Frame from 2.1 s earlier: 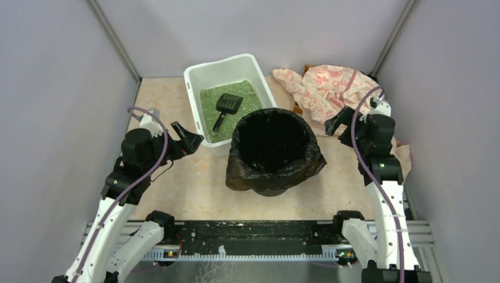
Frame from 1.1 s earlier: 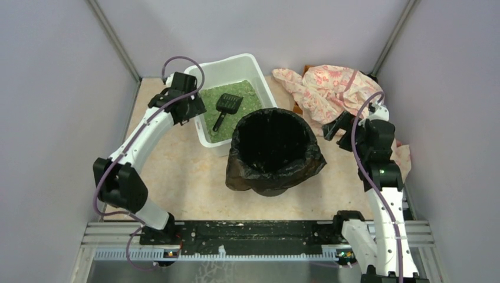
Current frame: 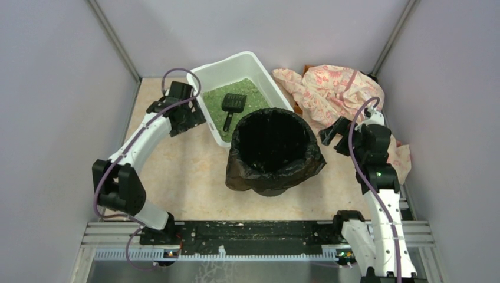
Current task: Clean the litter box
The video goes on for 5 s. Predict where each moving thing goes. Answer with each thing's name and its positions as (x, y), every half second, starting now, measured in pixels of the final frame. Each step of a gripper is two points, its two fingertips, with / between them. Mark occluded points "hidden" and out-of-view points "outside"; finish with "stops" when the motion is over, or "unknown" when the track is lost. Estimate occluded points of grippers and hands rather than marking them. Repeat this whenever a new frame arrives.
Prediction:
white litter box with green litter: (239, 100) (239, 100) (228, 102) (204, 107) (192, 108) stops
black slotted litter scoop: (233, 108) (233, 108) (223, 109) (201, 112) (189, 113) stops
black bin with bag liner: (274, 151) (274, 151) (274, 151) (274, 151) (274, 151) (274, 151) (274, 151) (273, 143) (274, 126) (277, 104) (275, 95)
robot's left gripper: (181, 132)/(201, 122) (197, 132)/(214, 119) (204, 130)/(208, 128) (151, 138)/(169, 129) (144, 123)/(164, 109) (176, 129)/(196, 119) (179, 132)/(199, 122) (184, 138)/(203, 128) (185, 142)/(203, 132) (184, 143)/(203, 134) (183, 138)/(203, 132)
robot's right gripper: (321, 131)/(341, 139) (321, 131)/(341, 140) (320, 132)/(340, 140) (322, 131)/(343, 139) (341, 113)/(364, 122) (299, 117)/(320, 115) (294, 125)/(316, 121) (302, 128)/(303, 128) (309, 109)/(310, 109) (310, 85)/(311, 86) (295, 77)/(313, 78)

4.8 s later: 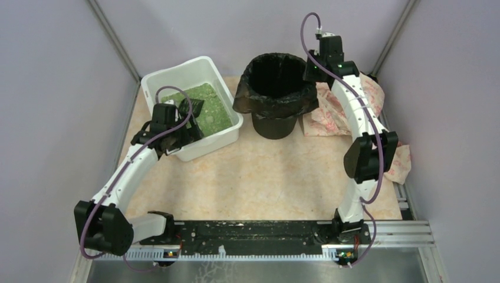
white litter box with green litter: (192, 108) (192, 108) (192, 108) (193, 115) (188, 127) (186, 133) stops
black slotted litter scoop: (189, 113) (189, 113) (189, 113) (189, 120) (185, 132) (183, 138) stops
robot's left gripper: (184, 143)/(203, 135) (188, 118)/(208, 124) (213, 125)/(224, 139) (226, 147)/(227, 148) (214, 159)/(222, 167) (209, 137)/(230, 142) (177, 133)/(198, 127) (144, 139)/(163, 123) (157, 125)/(180, 111) (148, 111)/(168, 96) (171, 127)/(189, 116)
robot's right gripper: (304, 76)/(309, 77) (299, 59)/(321, 60) (306, 70)/(329, 68) (301, 95)/(322, 93) (299, 101)/(319, 99) (295, 93)/(316, 89) (219, 109)/(239, 96) (189, 127)/(205, 114) (196, 149)/(211, 136) (234, 129)/(253, 114) (280, 126)/(302, 112)

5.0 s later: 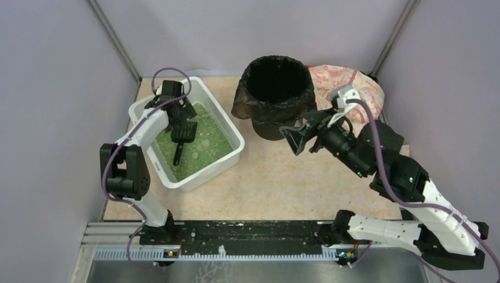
white litter box with green litter: (186, 133) (186, 133) (186, 133) (186, 133) (179, 134) (181, 127) (189, 121) stops
black slotted litter scoop: (183, 138) (183, 138) (183, 138) (183, 138) (181, 135) (186, 128) (193, 123) stops
robot's left gripper: (173, 127)/(190, 116) (183, 112)/(196, 96) (205, 99)/(218, 84) (210, 104)/(216, 100) (211, 106)/(215, 105) (222, 107)/(225, 106) (228, 102)/(235, 100) (222, 93)/(241, 87) (185, 97)/(207, 93) (175, 121)/(195, 117) (193, 123)/(195, 122)
robot's right gripper: (279, 127)/(301, 114) (262, 140)/(283, 126) (263, 144)/(284, 130) (267, 145)/(288, 132) (270, 146)/(291, 134) (269, 147)/(290, 134) (267, 148)/(287, 135) (262, 150)/(282, 137) (257, 151)/(276, 138) stops

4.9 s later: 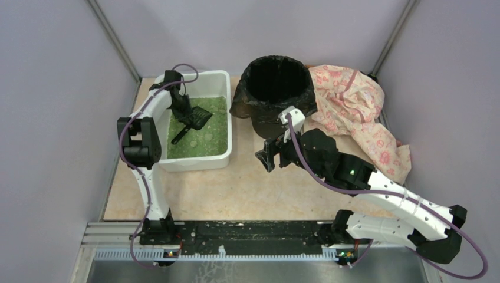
black slotted litter scoop: (194, 123) (194, 123) (194, 123) (194, 123) (194, 122) (192, 119) (192, 103) (196, 105) (198, 101) (201, 104) (200, 105)
robot's left gripper: (191, 123)/(195, 121) (194, 126)/(205, 122) (184, 122)/(202, 117) (176, 134)/(196, 133) (179, 133)/(195, 133) (188, 133)/(191, 133) (188, 120)/(192, 119) (197, 125)/(201, 125) (201, 119)/(205, 119) (206, 125)/(209, 125) (206, 124)/(209, 124)
robot's right gripper: (256, 153)/(274, 140) (256, 154)/(275, 141) (256, 154)/(275, 142) (254, 148)/(272, 135) (251, 147)/(268, 135) (250, 146)/(267, 134) (243, 146)/(259, 134) (211, 109)/(226, 96) (200, 106)/(213, 94) (199, 98)/(205, 92) (198, 96)/(198, 96)

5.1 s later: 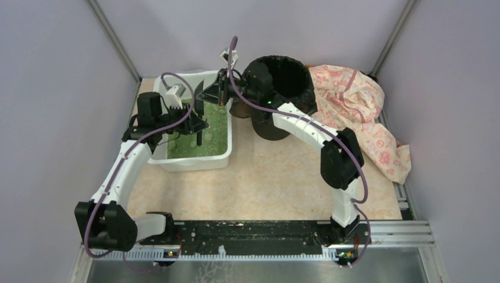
black slotted litter scoop: (199, 106) (201, 103) (190, 91) (185, 91) (187, 93) (192, 92) (202, 87) (215, 102) (217, 116) (219, 118) (223, 120)
robot's left gripper: (203, 124)/(208, 124) (189, 131)/(205, 130) (194, 131)/(209, 131) (180, 124)/(197, 124) (189, 127)/(197, 127) (200, 127)/(201, 127) (211, 125)/(212, 125) (217, 143)/(218, 144) (219, 155)/(219, 156) (219, 156)/(220, 157) (222, 158)/(222, 159)
robot's right gripper: (197, 97)/(197, 96) (194, 99)/(194, 99) (179, 85)/(179, 84) (178, 89)/(178, 89) (181, 92)/(181, 92) (184, 91)/(187, 88) (214, 90)/(216, 83) (232, 85)/(237, 72) (233, 99)/(236, 87) (255, 93)/(258, 78) (251, 95)/(251, 79)

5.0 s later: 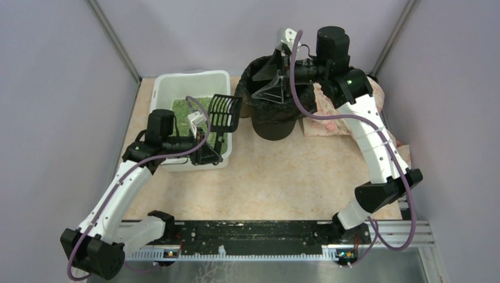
black slotted litter scoop: (223, 120) (227, 122) (226, 118) (222, 106) (234, 70) (239, 80) (234, 95) (229, 99) (224, 104) (221, 104) (219, 103)
robot's left gripper: (222, 158)/(223, 159) (226, 160)/(226, 161) (226, 161)/(226, 161) (216, 147)/(224, 156) (195, 131)/(210, 139) (193, 117)/(202, 124) (193, 110)/(197, 118) (191, 110)/(195, 117) (190, 109)/(194, 115) stops
robot's right gripper: (251, 96)/(251, 80) (227, 106)/(226, 92) (225, 105)/(225, 103) (227, 90)/(227, 90) (249, 59)/(249, 59) (258, 71)/(259, 71) (249, 84)/(249, 84) (245, 87)/(245, 87) (241, 92)/(241, 92) (239, 93)/(239, 93) (236, 93)/(236, 92)

